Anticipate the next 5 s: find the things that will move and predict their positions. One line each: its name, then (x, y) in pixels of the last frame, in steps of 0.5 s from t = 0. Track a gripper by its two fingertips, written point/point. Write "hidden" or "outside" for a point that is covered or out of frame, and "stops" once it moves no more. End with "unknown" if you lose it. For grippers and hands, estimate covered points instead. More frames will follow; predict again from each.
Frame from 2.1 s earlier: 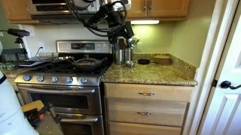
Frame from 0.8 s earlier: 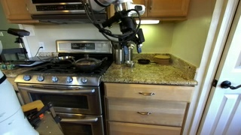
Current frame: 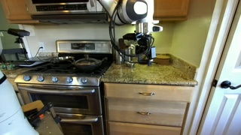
gripper: (150, 65)/(141, 62) (151, 66)/(142, 62) (149, 80)/(142, 74) (148, 85)/(142, 78) (147, 90)/(143, 83) (150, 97)/(146, 88) (151, 98)/(147, 90) (149, 100)/(146, 91) (149, 102)/(146, 93) (149, 103)/(146, 94) (148, 98)/(147, 94)

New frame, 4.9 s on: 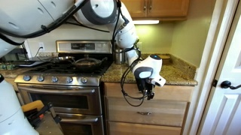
gripper: (149, 100)/(147, 94) (148, 97)/(147, 94) (148, 96)/(148, 95) (151, 106)/(150, 105) (154, 131)/(153, 130) (153, 118)/(148, 113) (150, 102)/(144, 94) (146, 92)/(142, 83) (143, 91)/(140, 83) (141, 95)/(139, 87) (143, 99)/(140, 91)

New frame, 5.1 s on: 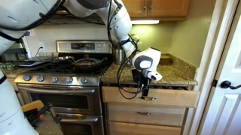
wooden spice drawer: (149, 96) (150, 97) (150, 98) (151, 100) stops
gripper: (143, 99)/(140, 91) (145, 100)/(141, 93) (147, 105)/(141, 99) (149, 104)/(143, 97) (151, 85)/(146, 80) (151, 90)/(147, 86) (154, 100)/(148, 95) (153, 107)/(146, 101) (152, 107)/(145, 100) (150, 104)/(143, 97) (148, 101)/(142, 93)

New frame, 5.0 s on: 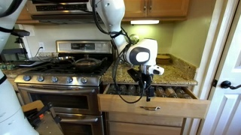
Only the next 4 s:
wooden spice drawer: (151, 100) (151, 100) (151, 100) (151, 100) (151, 100) (151, 100) (152, 101) (153, 106) (156, 114)
gripper: (148, 101)/(142, 93) (148, 101)/(142, 93) (148, 101)/(142, 93) (148, 101)/(142, 93) (148, 101)/(142, 93) (147, 104)/(142, 96) (148, 107)/(142, 99) (152, 113)/(142, 106) (156, 125)/(142, 120)

